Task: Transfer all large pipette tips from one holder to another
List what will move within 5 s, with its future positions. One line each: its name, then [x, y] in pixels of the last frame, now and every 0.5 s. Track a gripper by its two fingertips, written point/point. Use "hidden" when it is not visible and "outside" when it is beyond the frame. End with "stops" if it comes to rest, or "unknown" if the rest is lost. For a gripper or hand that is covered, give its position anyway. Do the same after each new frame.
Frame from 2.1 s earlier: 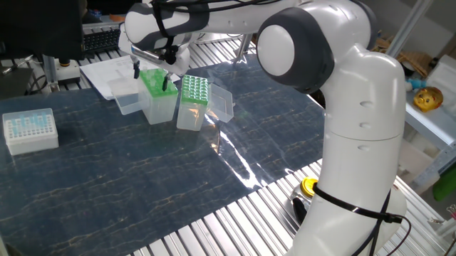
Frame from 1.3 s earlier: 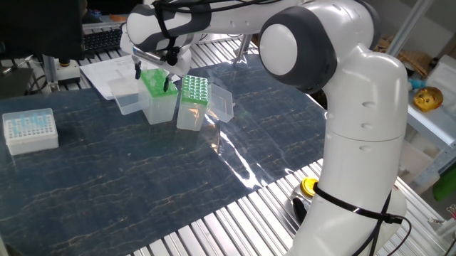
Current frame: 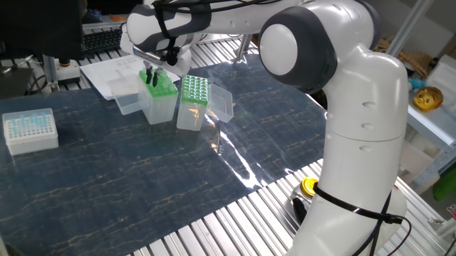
large clear pipette tip: [154, 97] [154, 97] [154, 94] [154, 90] [155, 84] [156, 76] [157, 66] [158, 57] [161, 54] [168, 51] [172, 50]
gripper: [163, 89]/[139, 79] [163, 89]/[139, 79] [152, 82]/[150, 82] [153, 76]/[151, 76] [155, 68]/[153, 67] [157, 60]/[155, 59] [158, 52]/[156, 51] [161, 46]/[159, 45] [162, 42]/[160, 41] [170, 37]/[168, 36] [176, 35]/[174, 35]

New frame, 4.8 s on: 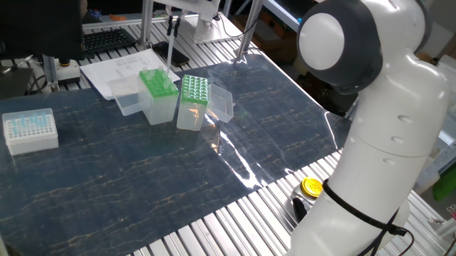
large clear pipette tip: [170, 50] [174, 50] [179, 50] [183, 52] [187, 57] [190, 61] [191, 64] [191, 66] [191, 67] [191, 71] [190, 77]
gripper: [173, 36]/[171, 35] [177, 35]/[175, 35] [181, 34]/[179, 34] [187, 38]/[185, 38] [190, 44]/[189, 44] [193, 48]/[191, 48] [195, 51]/[193, 51] [195, 54]/[193, 54] [195, 56]/[193, 56] [196, 58]/[194, 58] [193, 65]/[192, 65]

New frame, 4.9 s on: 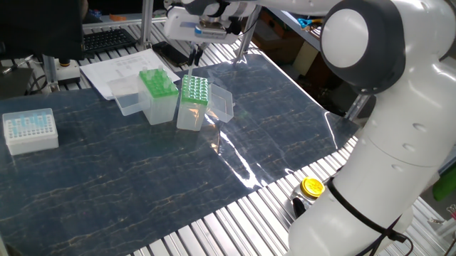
large clear pipette tip: [190, 76] [191, 78] [191, 78] [190, 82] [186, 97] stops
gripper: [193, 65]/[191, 65] [194, 66]/[192, 66] [194, 67]/[192, 67] [194, 67]/[192, 67] [194, 67]/[192, 67] [206, 67]/[180, 67] [200, 68]/[173, 67] [190, 70]/[162, 66] [181, 68]/[152, 64] stops

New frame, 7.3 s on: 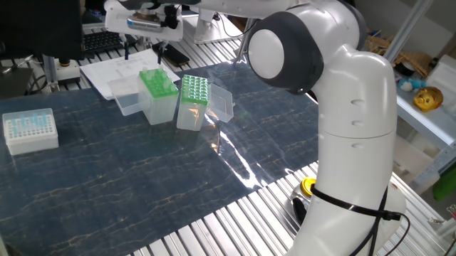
gripper: [157, 64]/[157, 64] [158, 64]/[129, 60] [159, 67]/[132, 64] [157, 72]/[130, 69] [156, 75]/[129, 72] [159, 79]/[132, 76] stops

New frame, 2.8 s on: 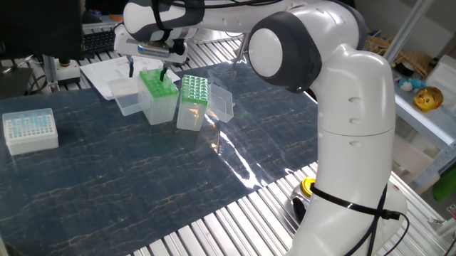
large clear pipette tip: [152, 90] [152, 90] [152, 90] [152, 90] [152, 90] [152, 90] [150, 90] [150, 88] [150, 85] [151, 80] [152, 77]
gripper: [159, 80]/[132, 77] [159, 80]/[133, 77] [160, 79]/[133, 76] [160, 79]/[133, 76] [160, 79]/[133, 76] [160, 79]/[133, 76] [160, 79]/[133, 76] [149, 78]/[144, 77] [149, 73]/[146, 73] [151, 65]/[149, 65] [152, 63]/[150, 62]

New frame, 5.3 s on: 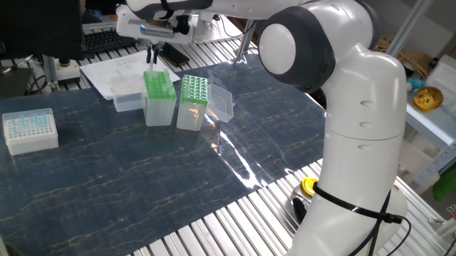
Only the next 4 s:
large clear pipette tip: [152, 77] [152, 65] [154, 57] [156, 50] [159, 46] [165, 44] [171, 45] [177, 48] [183, 51]
gripper: [152, 62]/[150, 62] [153, 49]/[151, 49] [154, 41]/[152, 41] [157, 36]/[154, 36] [162, 30]/[160, 30] [166, 29]/[164, 29] [173, 28]/[171, 28] [180, 31]/[179, 31] [185, 36]/[183, 37]

